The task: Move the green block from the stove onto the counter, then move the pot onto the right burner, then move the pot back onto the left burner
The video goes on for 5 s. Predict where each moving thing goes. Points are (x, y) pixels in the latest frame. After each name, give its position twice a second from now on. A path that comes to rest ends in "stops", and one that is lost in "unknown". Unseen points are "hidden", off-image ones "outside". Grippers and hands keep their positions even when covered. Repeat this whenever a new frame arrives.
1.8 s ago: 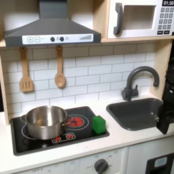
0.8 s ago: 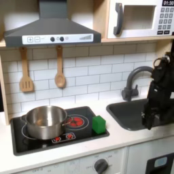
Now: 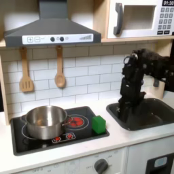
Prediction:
gripper: (130, 115) (124, 117) (113, 118) (104, 120) (104, 120) (105, 121) (99, 119) (96, 121) (98, 123) (100, 124) (100, 124)

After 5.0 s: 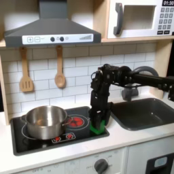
green block: (98, 125) (97, 125) (97, 124) (102, 121) (106, 119) (109, 119) stops
gripper: (100, 124) (99, 124) (99, 122) (105, 119) (108, 118) (111, 119) (112, 121) (112, 119) (113, 109) (109, 106) (102, 107)

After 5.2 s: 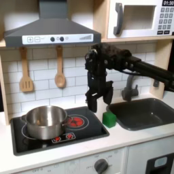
gripper: (99, 104) (89, 102) (72, 102) (61, 111) (57, 114) (51, 115) (48, 116) (48, 119) (50, 123) (50, 125) (50, 124)

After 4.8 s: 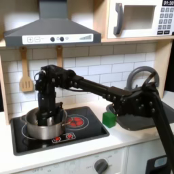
steel pot: (46, 123) (49, 122) (55, 121) (63, 120) (70, 118) (77, 117) (81, 117) stops
gripper: (50, 125) (52, 125) (60, 123) (67, 121) (76, 119) (83, 118) (86, 117) (86, 117) (88, 113) (86, 104) (85, 98)

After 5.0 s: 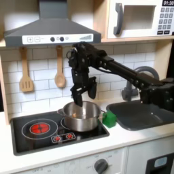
gripper: (85, 98) (75, 99) (59, 105) (47, 113) (46, 116) (46, 117) (55, 117) (63, 115) (74, 112) (77, 108) (77, 106)

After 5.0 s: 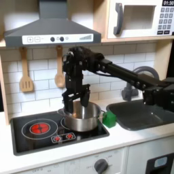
steel pot: (82, 116) (82, 116) (82, 116) (82, 116) (82, 116) (81, 116) (78, 117) (73, 118) (64, 120) (56, 121) (51, 122)
gripper: (77, 106) (80, 107) (82, 106) (83, 111) (82, 112) (76, 113) (72, 114) (65, 114) (58, 115) (47, 118) (42, 118)

